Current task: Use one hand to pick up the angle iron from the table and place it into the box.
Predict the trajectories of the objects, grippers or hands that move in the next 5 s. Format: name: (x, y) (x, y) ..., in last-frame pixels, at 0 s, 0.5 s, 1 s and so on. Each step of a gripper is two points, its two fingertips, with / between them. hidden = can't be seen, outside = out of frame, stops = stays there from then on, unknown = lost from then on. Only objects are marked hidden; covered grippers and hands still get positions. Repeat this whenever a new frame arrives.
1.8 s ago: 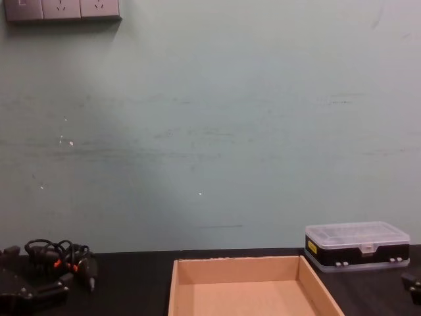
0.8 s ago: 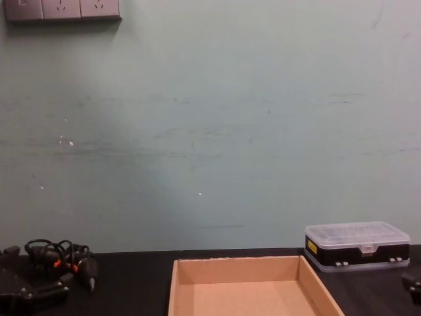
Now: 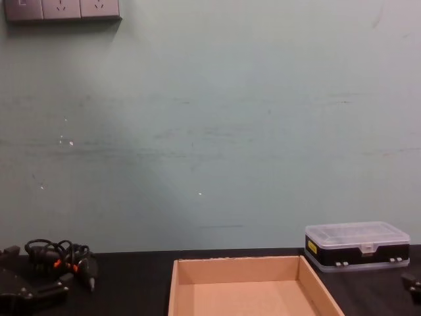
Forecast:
robot's right gripper: (406, 281)/outside outside outside outside outside outside outside outside outside outside (311, 311)/(337, 296)

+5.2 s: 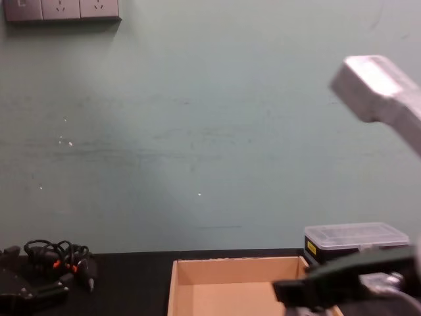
silver metal angle bracket: (308, 315) (272, 291) (269, 288) (262, 295) (255, 297) stops
robot's right gripper: (277, 289)/(303, 276) (246, 266)/(270, 256) (245, 266)/(268, 257) (245, 268)/(268, 259) (234, 272)/(278, 254) (237, 272)/(286, 252) (277, 288)/(325, 265) outside/(356, 299) outside outside outside

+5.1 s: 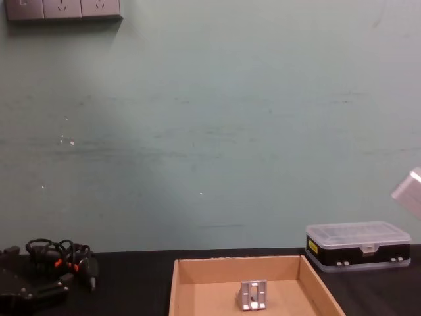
silver metal angle bracket: hidden hidden hidden hidden hidden hidden (305, 315) (290, 292) (284, 290) (288, 295) (297, 307)
robot's right gripper: outside outside outside outside outside outside (322, 311)/(326, 307) (298, 273)/(303, 271) (294, 277)/(299, 275) (293, 277)/(298, 275) (284, 280)/(304, 273)

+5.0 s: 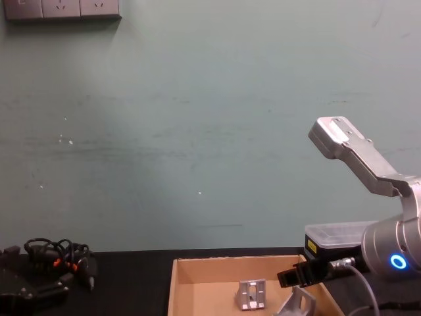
robot's right gripper: (284, 280)/(304, 273) (273, 284)/(314, 269) (270, 279)/(316, 263) (289, 280)/(334, 262) outside/(352, 306) outside outside outside outside outside outside

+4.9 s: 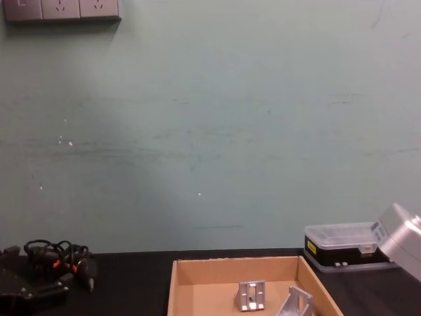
silver metal angle bracket: hidden hidden hidden hidden hidden hidden (207, 297) (208, 307) (205, 315) (199, 315) (201, 315)
robot's right gripper: outside outside outside outside outside (251, 293)/(254, 291) (226, 290)/(230, 288) (226, 296)/(230, 293) (217, 301)/(234, 288) (207, 308)/(242, 282) (226, 295)/(266, 267)

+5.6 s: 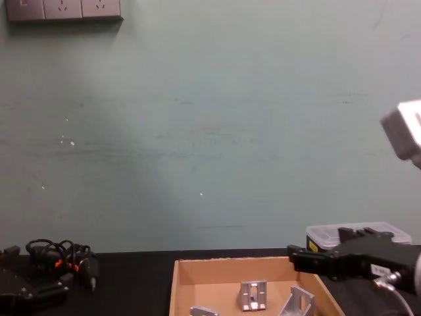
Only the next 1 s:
robot's right gripper: (294, 254)/(342, 235) (305, 254)/(355, 235) (304, 254)/(354, 234)

